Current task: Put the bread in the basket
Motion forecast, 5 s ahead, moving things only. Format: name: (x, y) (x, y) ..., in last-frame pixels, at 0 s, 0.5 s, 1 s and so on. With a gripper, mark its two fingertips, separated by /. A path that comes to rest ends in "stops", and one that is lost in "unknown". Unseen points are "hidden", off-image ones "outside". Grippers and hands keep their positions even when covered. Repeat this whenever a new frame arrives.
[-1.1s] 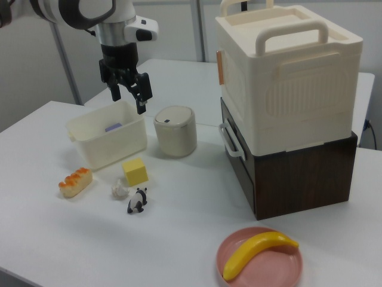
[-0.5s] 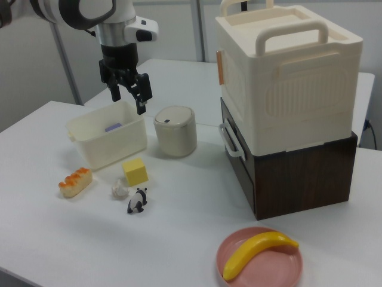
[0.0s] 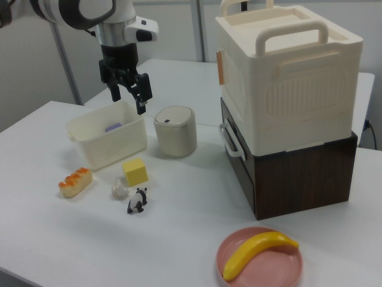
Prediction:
orange-topped bread: (76, 182) (76, 182) (76, 182) (76, 182) (76, 182) (76, 182) (76, 182) (76, 182) (76, 182) (81, 178) (86, 175)
gripper: (141, 112)/(119, 101) (139, 118)/(116, 107) (124, 134)/(97, 127) (115, 150)/(90, 144) (94, 164)/(69, 159) (93, 174)/(72, 169) (91, 172)/(71, 169) (81, 176)/(62, 174) (85, 178)/(66, 176) (86, 185)/(77, 185) (88, 179)/(85, 179)

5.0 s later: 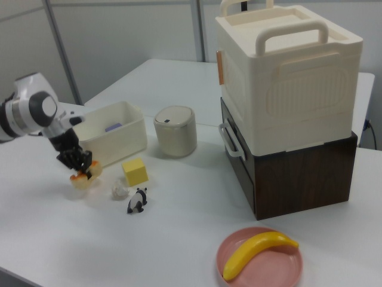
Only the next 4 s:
orange-topped bread: (86, 175) (92, 142) (99, 110) (98, 112) (98, 116) hidden hidden hidden hidden
gripper: (89, 178)/(86, 178) (101, 140)/(99, 140) (102, 111)/(100, 111) (96, 107)/(93, 106) (97, 111)/(87, 110) (100, 110)/(81, 107) (99, 106)/(80, 105) (125, 106)/(105, 103) (140, 110)/(118, 103)

